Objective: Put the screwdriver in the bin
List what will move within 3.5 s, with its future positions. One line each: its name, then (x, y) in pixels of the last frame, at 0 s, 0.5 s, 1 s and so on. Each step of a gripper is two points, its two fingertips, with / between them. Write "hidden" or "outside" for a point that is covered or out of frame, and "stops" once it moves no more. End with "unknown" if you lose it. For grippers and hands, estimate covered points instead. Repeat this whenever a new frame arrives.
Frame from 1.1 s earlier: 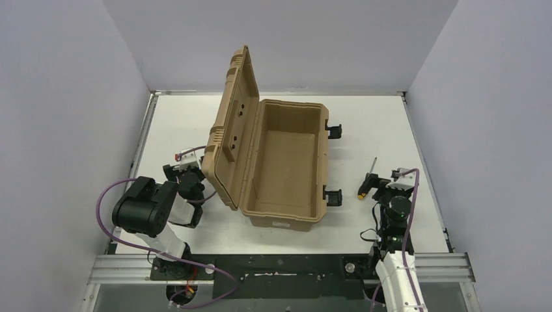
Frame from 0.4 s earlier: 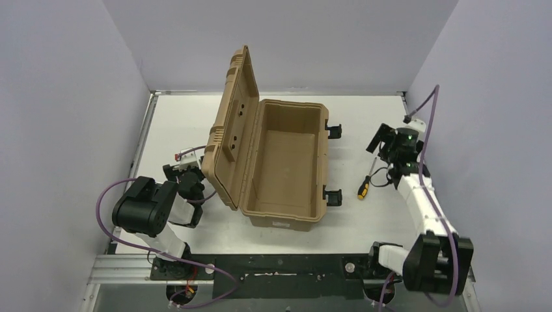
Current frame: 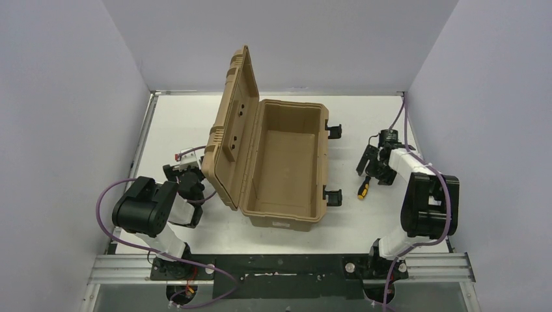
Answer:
black and yellow screwdriver: (367, 179) (369, 179) (379, 138) (311, 134) (286, 160) (288, 172) stops
right gripper: (359, 172)/(384, 182) (366, 179)/(373, 182) (375, 137)/(381, 139) (308, 133)/(314, 133) (284, 161)/(290, 160) (280, 173)/(298, 172) (294, 156)/(318, 157) (318, 133)/(343, 137)

